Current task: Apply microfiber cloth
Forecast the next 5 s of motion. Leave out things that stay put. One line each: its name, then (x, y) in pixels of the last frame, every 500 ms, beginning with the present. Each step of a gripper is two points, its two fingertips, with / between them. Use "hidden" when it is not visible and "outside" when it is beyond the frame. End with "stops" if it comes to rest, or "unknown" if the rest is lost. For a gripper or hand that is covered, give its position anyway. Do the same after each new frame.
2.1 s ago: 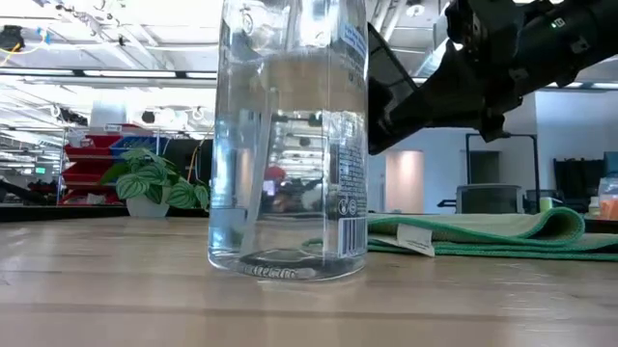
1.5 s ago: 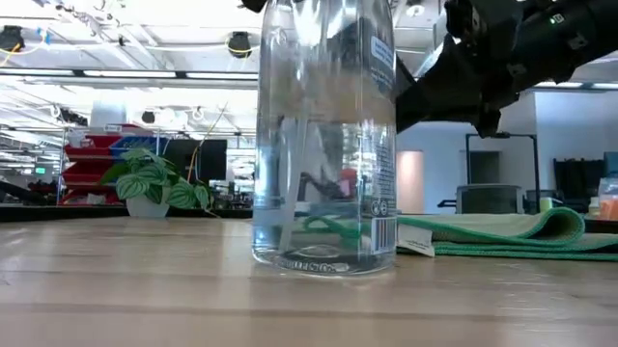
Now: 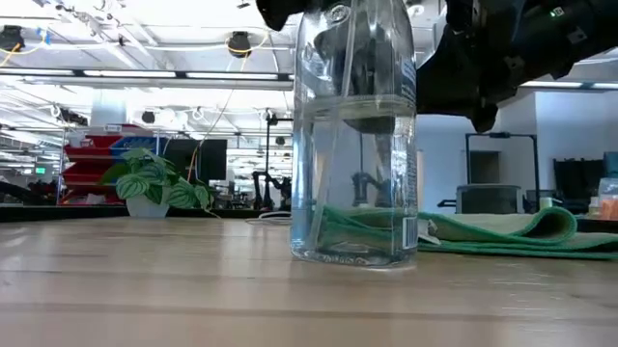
clear spray bottle: (354, 123) (368, 123) (374, 123) (374, 123) (375, 123) (376, 122) (348, 120) (291, 118) (285, 121) (289, 121) (305, 121)

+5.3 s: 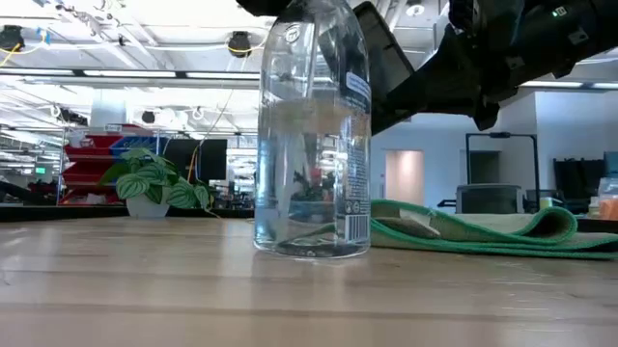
clear spray bottle: (315, 120) (322, 120) (330, 120) (331, 119) (309, 117) (283, 115) (282, 117) (286, 121) stops

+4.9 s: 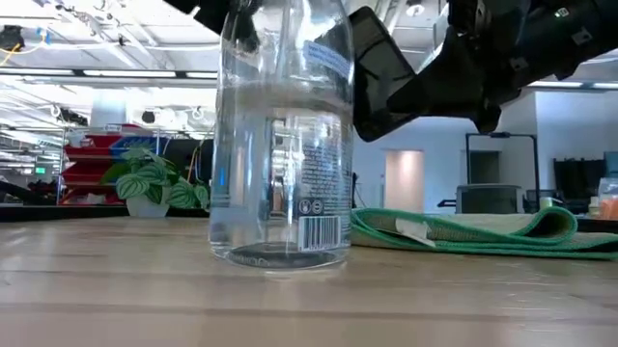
clear spray bottle: (283, 121) (295, 122) (308, 123) (313, 123) (313, 123) (313, 123) (313, 123) (315, 123) (320, 123) stops
black smartphone: (367, 74) (368, 74) (369, 74) (368, 75) (366, 76) (365, 77) (365, 77) (365, 77) (357, 49) (349, 33) (348, 31)
right gripper: (386, 105)/(374, 95) (385, 105)/(374, 96) (385, 106)/(374, 96) (383, 107)/(373, 97) (381, 108)/(371, 98) (380, 109)/(370, 98) (380, 109)/(370, 98) (380, 109)/(370, 98) (372, 78)/(364, 67) (366, 64)/(358, 54) (365, 62)/(357, 52)

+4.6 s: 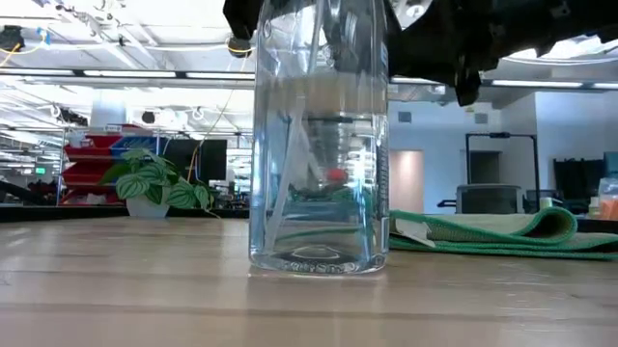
clear spray bottle: (321, 122) (323, 122) (321, 122) (300, 122) (316, 121) (322, 121) stops

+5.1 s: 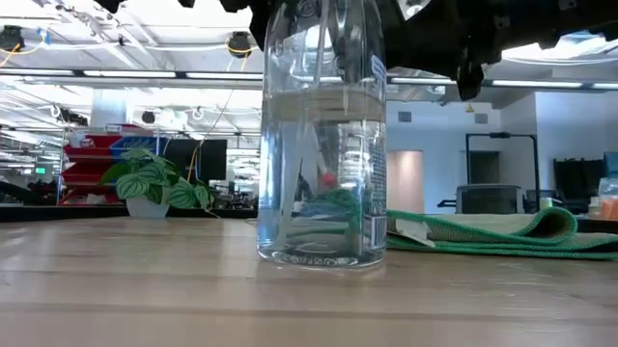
clear spray bottle: (323, 121) (323, 121) (313, 121) (313, 121) (313, 121) (313, 121) (313, 121) (313, 121) (287, 115) (223, 97) (153, 107)
black smartphone: (349, 26) (351, 23) (415, 49) (425, 96) (435, 142) (444, 189) (448, 189) (443, 183) (433, 176) (428, 173) (424, 170)
green microfiber cloth: (478, 230) (478, 230) (478, 230) (482, 230) (486, 230) (491, 230) stops
left gripper: outside outside (295, 40)/(304, 29) (288, 95)/(299, 84) (282, 150)/(295, 139) (275, 205)/(290, 195) (210, 148)/(248, 131) (116, 56)/(189, 29) outside outside (183, 45)/(172, 40)
right gripper: (366, 54)/(358, 44) (369, 51)/(361, 41) (426, 79)/(422, 67) (447, 120)/(447, 111) (468, 161)/(473, 154) (489, 202)/(498, 197) (495, 199)/(504, 195) (489, 196)/(498, 191) (475, 191)/(484, 187) (473, 186)/(483, 183) (472, 182)/(482, 180)

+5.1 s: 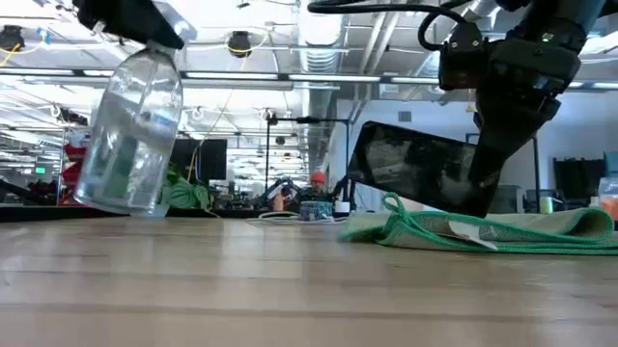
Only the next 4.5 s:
clear spray bottle: (137, 118) (134, 136) (142, 135) stops
black smartphone: (424, 170) (424, 170) (424, 170) (441, 182) (459, 194) (457, 194) (448, 193) (445, 192) (443, 194) (433, 195)
left gripper: (183, 45)/(172, 40) (171, 65)/(159, 64) (159, 17)/(126, 8) (228, 40)/(235, 19) (296, 63)/(345, 30) (374, 176)/(365, 173) (396, 214)/(388, 206) (409, 200)/(403, 195) (391, 218)/(384, 210) (394, 212)/(387, 205)
right gripper: (471, 182)/(482, 179) (471, 182)/(482, 179) (471, 182)/(482, 179) (492, 191)/(502, 187) (514, 200)/(522, 196) (514, 200)/(522, 197) (505, 201)/(514, 198) (502, 201)/(512, 198) (498, 200)/(510, 196) (493, 172)/(510, 166)

